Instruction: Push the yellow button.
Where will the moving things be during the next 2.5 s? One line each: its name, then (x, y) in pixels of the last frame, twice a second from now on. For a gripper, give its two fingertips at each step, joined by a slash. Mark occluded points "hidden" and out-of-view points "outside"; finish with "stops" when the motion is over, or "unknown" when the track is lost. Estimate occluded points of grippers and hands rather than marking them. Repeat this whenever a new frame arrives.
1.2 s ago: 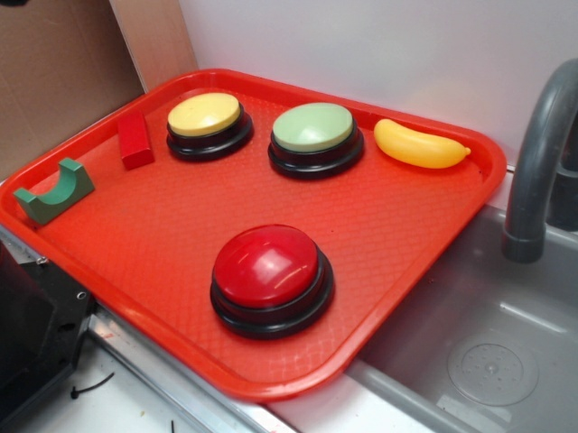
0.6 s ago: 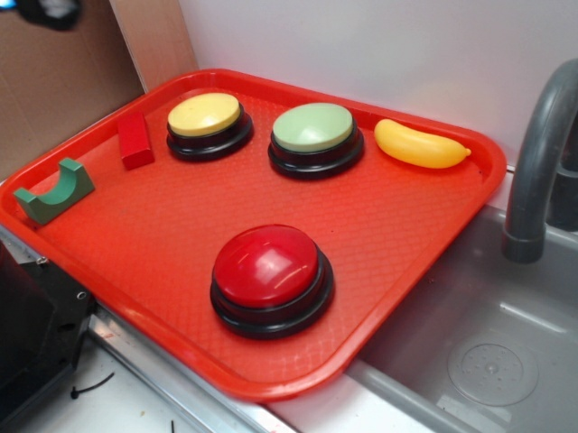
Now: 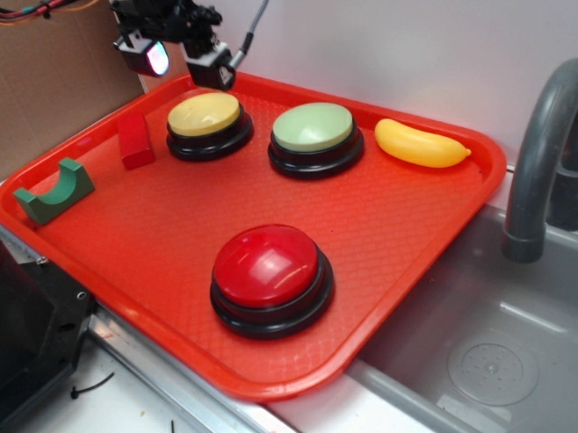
robot's right gripper: (169, 75)/(223, 85) (195, 101)/(242, 117) (189, 100)/(235, 116) (171, 71)/(220, 88) (157, 55)/(206, 70) (150, 47)/(200, 62)

